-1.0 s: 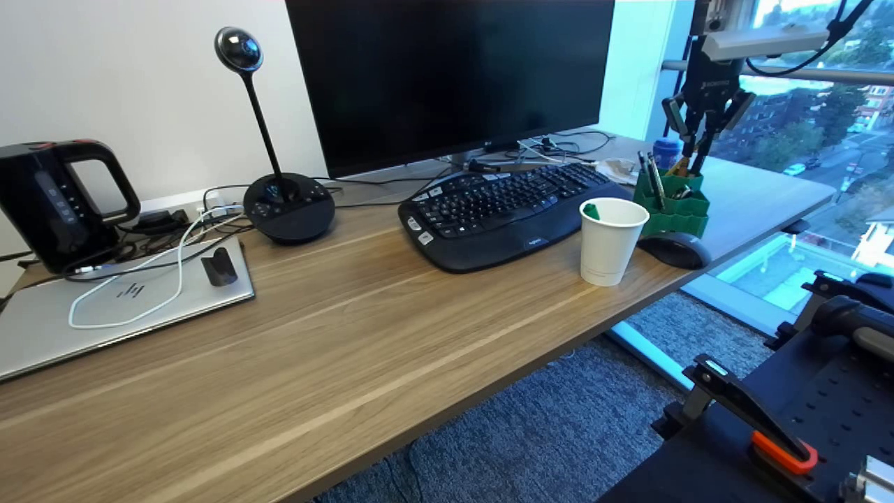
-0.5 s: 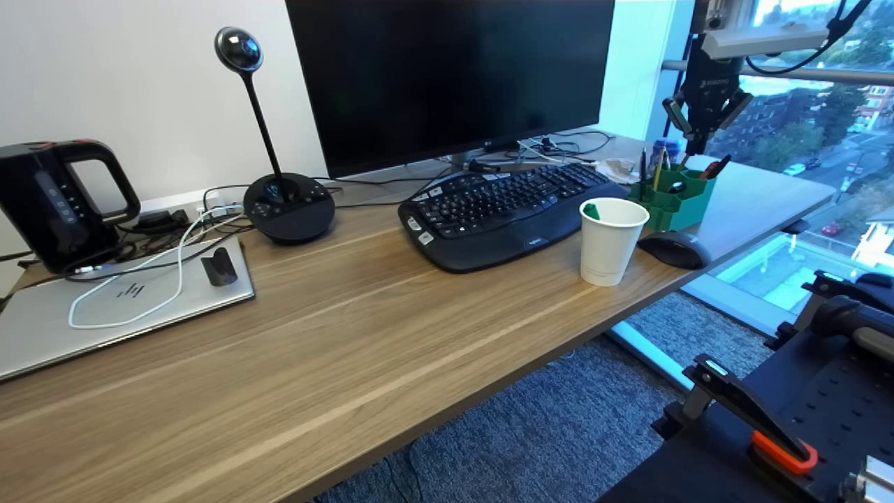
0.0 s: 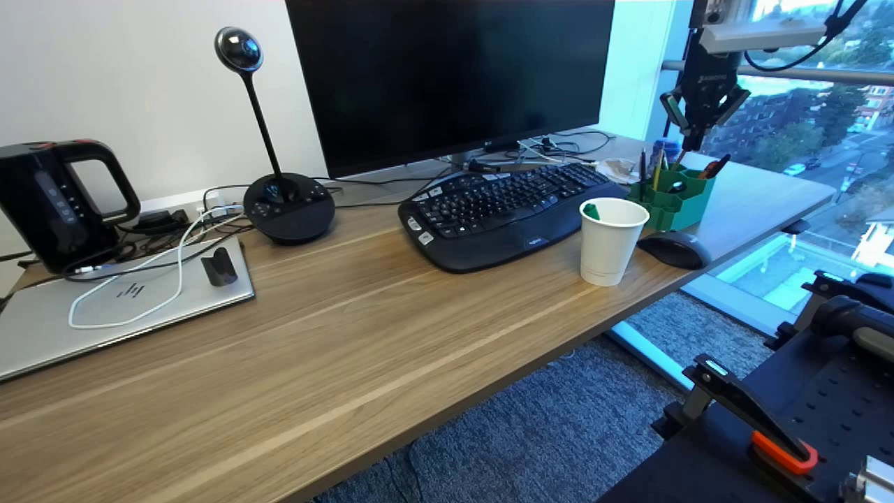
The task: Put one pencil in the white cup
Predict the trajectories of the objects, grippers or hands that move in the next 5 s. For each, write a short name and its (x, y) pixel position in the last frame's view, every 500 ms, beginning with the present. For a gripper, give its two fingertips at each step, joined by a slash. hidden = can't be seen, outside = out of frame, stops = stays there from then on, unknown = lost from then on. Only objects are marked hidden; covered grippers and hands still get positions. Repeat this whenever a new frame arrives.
yellow pencil: (668, 173) (666, 145) (665, 128) (669, 112) (675, 93) (689, 91) (691, 103) (680, 104) (695, 101) (698, 120) (679, 129)
gripper: (693, 150)/(688, 150) (692, 124)/(687, 124) (697, 98)/(692, 98) (697, 84)/(692, 84) (710, 55)/(704, 54) (735, 51)/(730, 50) (738, 56)/(733, 56) (724, 53)/(720, 52) (747, 40)/(743, 39) (757, 60)/(754, 59) (730, 77)/(728, 76)

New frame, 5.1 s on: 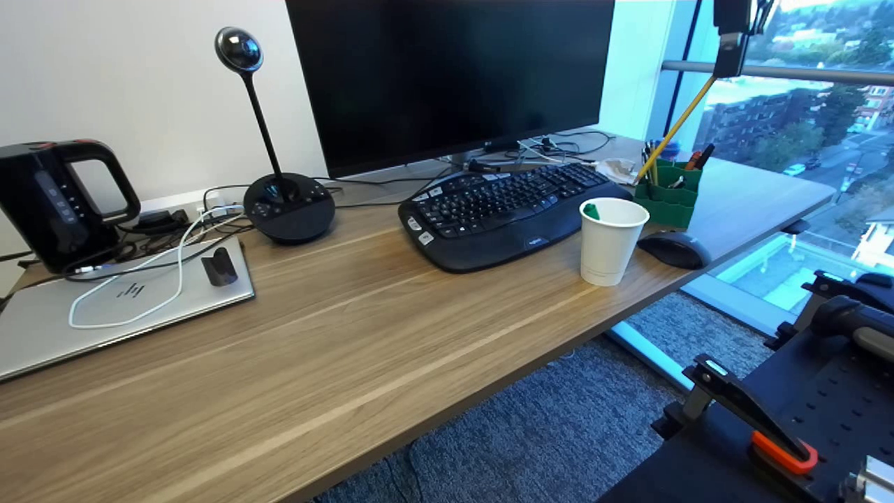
yellow pencil: (675, 130) (667, 139) (651, 151) (653, 163) (654, 183) (641, 219) stops
gripper: (727, 79)/(724, 79) (718, 92)/(717, 91) (702, 107)/(701, 108) (702, 121)/(700, 121) (707, 126)/(703, 127) (714, 118)/(700, 121) (728, 101)/(703, 107) (751, 74)/(718, 79) (772, 76)/(736, 81) (781, 82)/(742, 86) (780, 82)/(741, 87)

